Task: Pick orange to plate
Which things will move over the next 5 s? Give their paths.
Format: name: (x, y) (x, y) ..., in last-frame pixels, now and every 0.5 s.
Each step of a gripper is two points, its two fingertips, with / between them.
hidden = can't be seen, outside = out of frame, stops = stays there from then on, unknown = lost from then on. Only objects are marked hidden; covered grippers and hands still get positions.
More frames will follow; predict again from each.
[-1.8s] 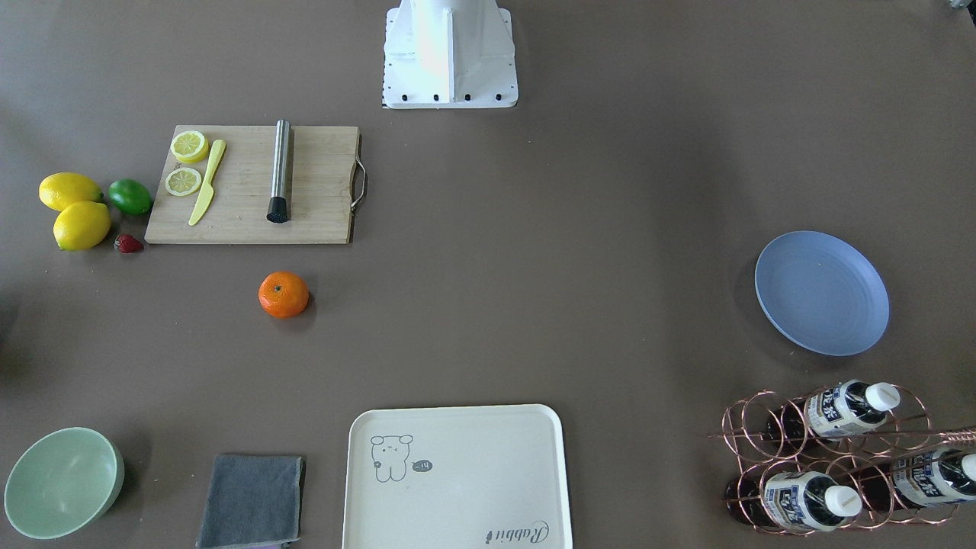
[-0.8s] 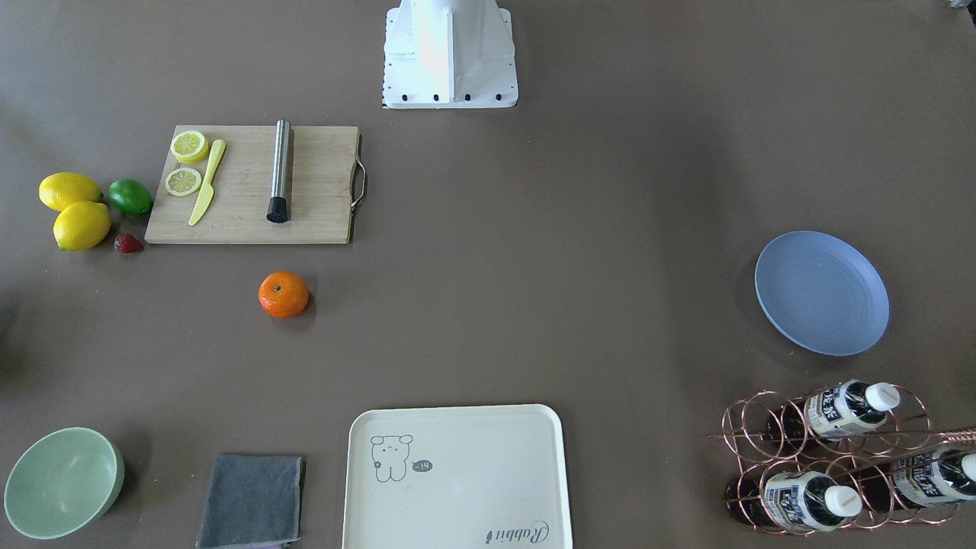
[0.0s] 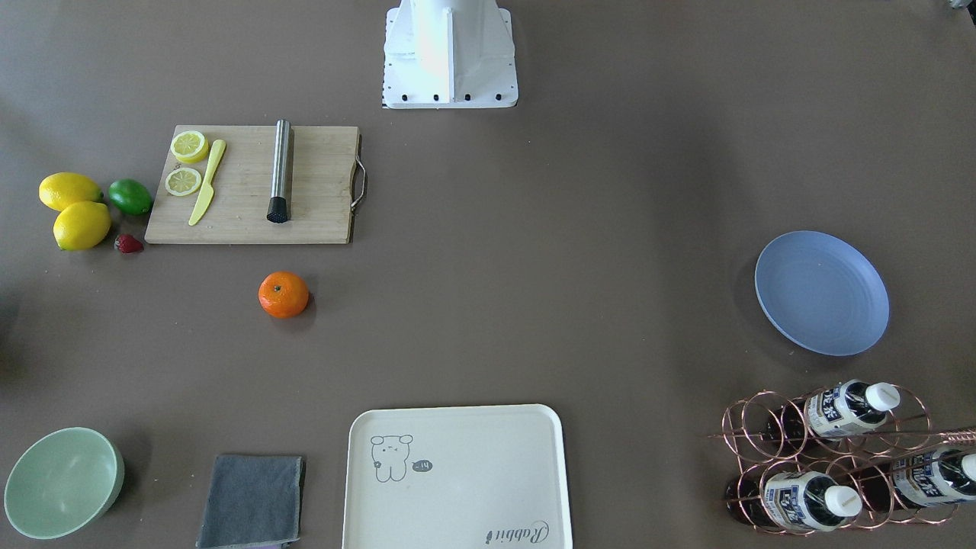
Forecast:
robot's left gripper: outside outside outside outside outside outside outside outside/(950, 250) (934, 283)/(883, 266) (910, 297)/(861, 282) (908, 296)/(859, 282)

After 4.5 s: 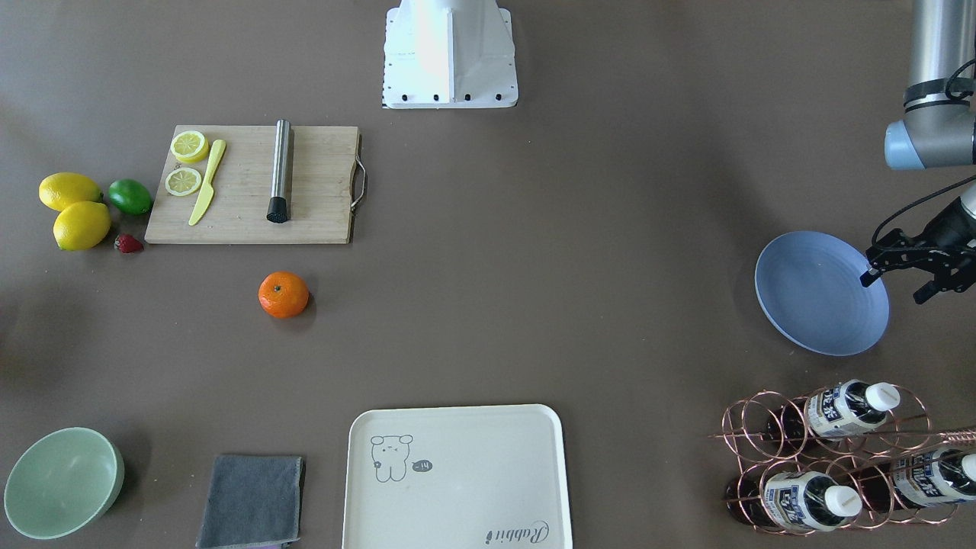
blue plate: (822, 293) (822, 293) (822, 293) (818, 293) (811, 295) (803, 295) (784, 284) (731, 273) (627, 262) (524, 251) (461, 235)
robot's left gripper: (910, 297)/(860, 282) (908, 296)/(859, 282) (903, 296)/(856, 282) (887, 295)/(861, 287) (877, 297)/(867, 294) (864, 306)/(862, 306) (850, 299)/(848, 298) (820, 280)/(818, 279) (715, 270)/(714, 270) (588, 259)/(586, 259) (517, 238)/(515, 237)
robot's right gripper: outside outside outside outside outside outside outside outside (78, 294)/(7, 289) (170, 292)/(102, 284) (235, 295)/(174, 288)

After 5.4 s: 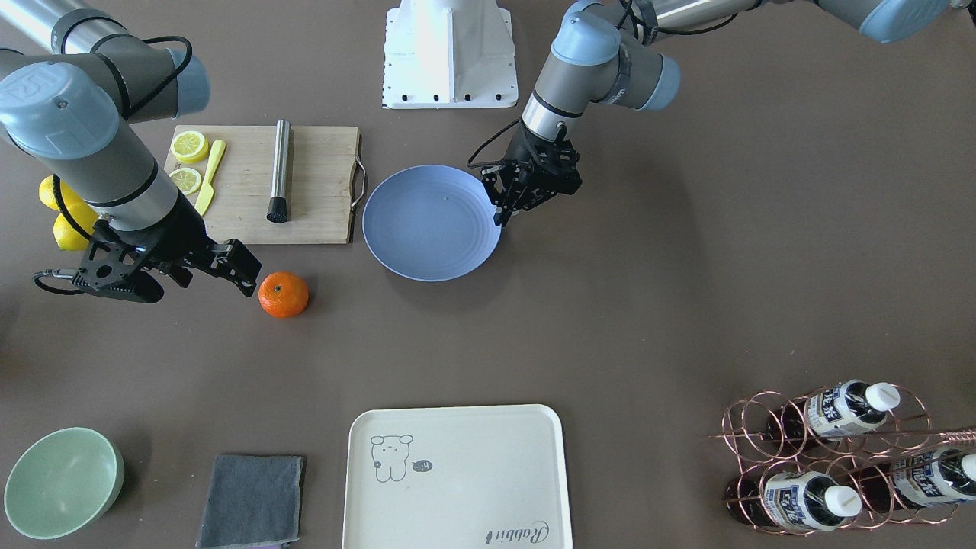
orange: (284, 294) (284, 294) (284, 294) (284, 294) (284, 294) (290, 293) (298, 292) (313, 287) (369, 258) (416, 233) (426, 226)
robot's left gripper: (497, 227)/(495, 226) (498, 225)/(496, 225) (510, 222)/(487, 218) (552, 230)/(503, 220) (569, 240)/(518, 229) (573, 242)/(521, 233) (574, 242)/(522, 232) (633, 264)/(578, 251) (746, 267)/(684, 248) (795, 270)/(730, 255) (814, 271)/(749, 259)
robot's right gripper: (251, 291)/(191, 284) (252, 292)/(193, 284) (252, 292)/(194, 283) (279, 285)/(223, 276) (300, 299)/(246, 292) (313, 305)/(259, 299) (310, 308)/(268, 303) (337, 299)/(293, 293) (403, 267)/(359, 262) (440, 239)/(399, 236) (458, 222)/(417, 221)

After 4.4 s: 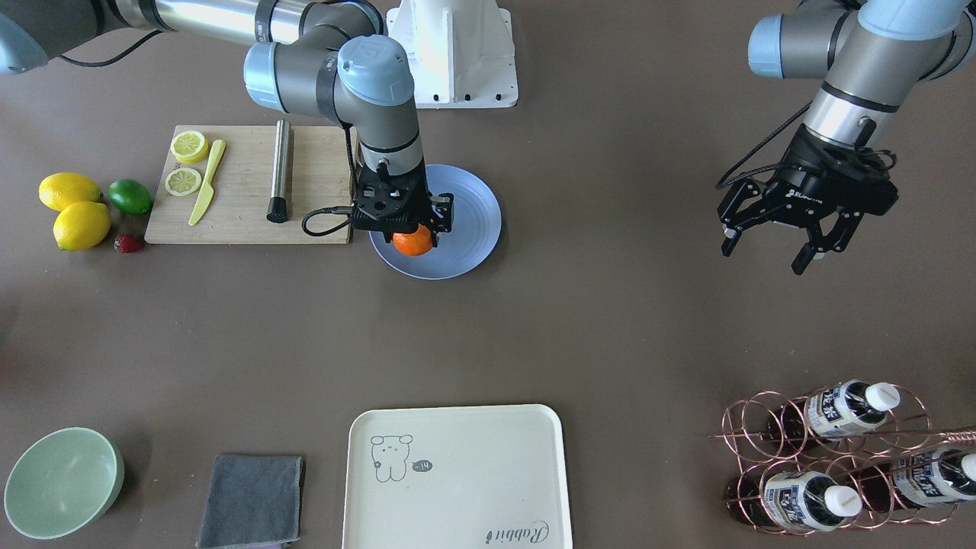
orange: (413, 235) (424, 227) (434, 220) stops
robot's left gripper: (789, 271)/(724, 255) (810, 270)/(746, 257) (817, 274)/(753, 262) (842, 262)/(780, 249) (971, 237)/(901, 226) outside outside outside outside outside outside
robot's right gripper: (435, 244)/(393, 241) (455, 224)/(415, 223) (462, 224)/(413, 221) (455, 208)/(401, 204) (342, 216)/(279, 209) (127, 243)/(50, 246) outside outside outside stops

